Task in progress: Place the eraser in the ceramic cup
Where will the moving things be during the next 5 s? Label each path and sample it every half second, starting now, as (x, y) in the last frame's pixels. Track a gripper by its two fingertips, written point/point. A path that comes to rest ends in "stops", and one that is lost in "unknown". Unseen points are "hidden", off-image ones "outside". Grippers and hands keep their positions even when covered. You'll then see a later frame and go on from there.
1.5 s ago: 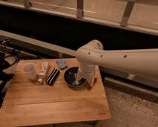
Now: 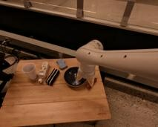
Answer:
robot's right gripper: (77, 80)/(93, 85) (77, 80)/(93, 85) (77, 80)/(93, 85) (77, 80)/(93, 85) (77, 81)/(91, 86) (75, 82)/(90, 86) (75, 82)/(89, 87) (69, 76)/(83, 80) (55, 67)/(69, 70) (54, 67)/(67, 71) (54, 67)/(67, 70)

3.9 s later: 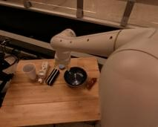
robot's right gripper: (57, 68)/(71, 72) (53, 67)/(67, 70) (53, 67)/(67, 70) (55, 68)/(68, 72) (55, 69)/(67, 72) (56, 70)/(64, 72) (58, 72)/(59, 72) (57, 72)/(59, 73) (54, 73)/(60, 74) (53, 74)/(61, 75) (49, 74)/(65, 76)

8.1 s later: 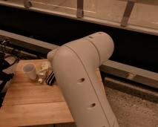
black eraser with white stripes: (53, 77) (53, 77) (53, 77) (53, 77) (53, 77) (52, 77) (52, 77) (51, 77) (50, 77) (50, 77) (48, 77)
robot's right gripper: (45, 72)/(63, 76) (43, 70)/(62, 74) (44, 71)/(62, 76) (44, 73)/(62, 77) (43, 70)/(61, 75) (43, 71)/(60, 76) (44, 72)/(58, 76) (44, 73)/(58, 77) (45, 74)/(56, 77) (45, 74)/(55, 77) (45, 74)/(53, 76)

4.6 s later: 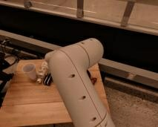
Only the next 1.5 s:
robot's right gripper: (45, 74)/(54, 77) (45, 74)/(52, 76) (45, 73)/(50, 74) (43, 69)/(48, 70)

